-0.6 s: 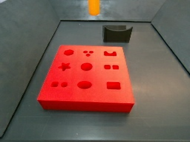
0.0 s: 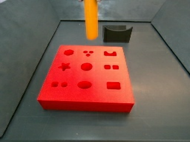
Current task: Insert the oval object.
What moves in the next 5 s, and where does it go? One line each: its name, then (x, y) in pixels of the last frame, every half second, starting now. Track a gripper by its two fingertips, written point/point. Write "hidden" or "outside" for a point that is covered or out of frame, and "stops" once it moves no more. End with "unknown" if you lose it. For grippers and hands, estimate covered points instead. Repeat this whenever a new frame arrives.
yellow oval peg: (91, 18) (85, 29) (78, 39) (77, 51) (80, 57) (86, 66) (82, 66) (80, 68) (82, 69) stops
gripper: (100, 0)/(80, 0) (92, 23)/(75, 20) (84, 39)/(72, 31) (80, 51)/(74, 42) (79, 56)/(78, 46) (85, 66)/(86, 55) (78, 68)/(82, 57) (76, 70)/(81, 59) (77, 71)/(82, 60) (80, 71)/(84, 61) (77, 74)/(82, 63)

